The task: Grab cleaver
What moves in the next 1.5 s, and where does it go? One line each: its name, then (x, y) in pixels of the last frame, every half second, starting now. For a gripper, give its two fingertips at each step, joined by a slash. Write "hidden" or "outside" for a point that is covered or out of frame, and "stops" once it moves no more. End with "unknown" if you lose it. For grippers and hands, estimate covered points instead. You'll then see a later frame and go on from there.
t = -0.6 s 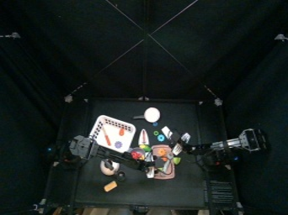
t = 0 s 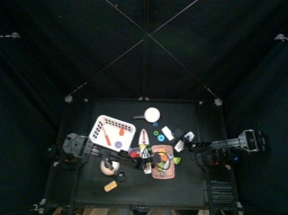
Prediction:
left gripper: (156, 156)/(156, 169) (152, 155)/(151, 168) (149, 155)/(148, 167) (147, 155)/(144, 168)

